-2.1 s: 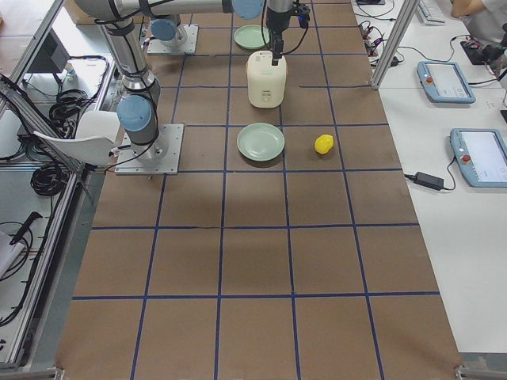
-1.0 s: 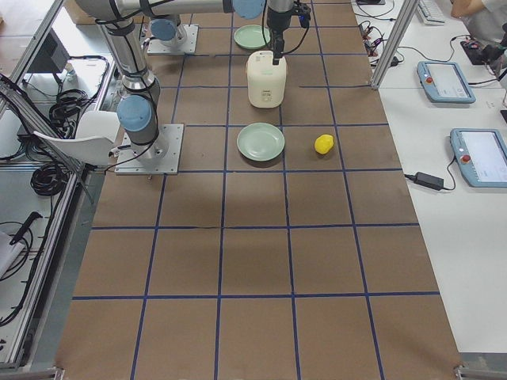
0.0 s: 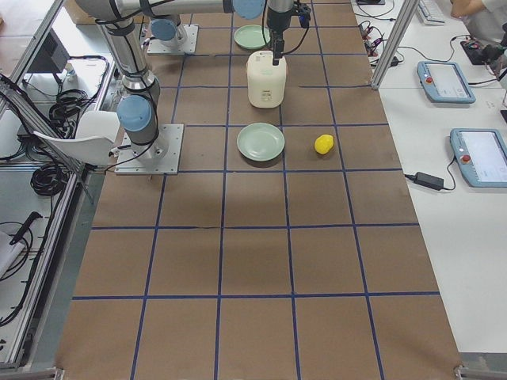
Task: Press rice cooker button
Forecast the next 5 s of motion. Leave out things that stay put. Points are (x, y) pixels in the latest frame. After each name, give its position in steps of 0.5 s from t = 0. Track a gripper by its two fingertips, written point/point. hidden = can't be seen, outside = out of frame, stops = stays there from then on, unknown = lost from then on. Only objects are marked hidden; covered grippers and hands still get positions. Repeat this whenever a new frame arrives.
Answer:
robot's right gripper: (273, 50)/(275, 65) (273, 49)/(275, 64) (273, 49)/(275, 64) (273, 48)/(275, 64) (274, 48)/(276, 64) (275, 47)/(277, 63) (274, 48)/(276, 63) (273, 47)/(274, 60) (270, 51)/(269, 53) (270, 64)/(270, 64) (271, 68)/(271, 68)

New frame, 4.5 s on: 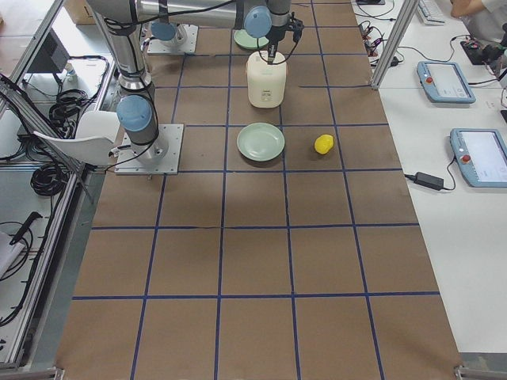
cream rice cooker lid: (266, 64) (266, 64) (266, 64) (266, 64) (266, 64) (266, 64) (266, 63) (266, 53) (266, 43) (265, 36) (265, 36)
robot's right gripper: (270, 64)/(270, 64) (271, 68)/(271, 69) (271, 70)/(271, 70) (269, 72)/(269, 73) (269, 73)/(269, 73) (269, 74)/(269, 74) (271, 70)/(271, 71) (274, 50)/(274, 53) (280, 46)/(282, 58) (280, 47)/(282, 62) (280, 47)/(282, 62)

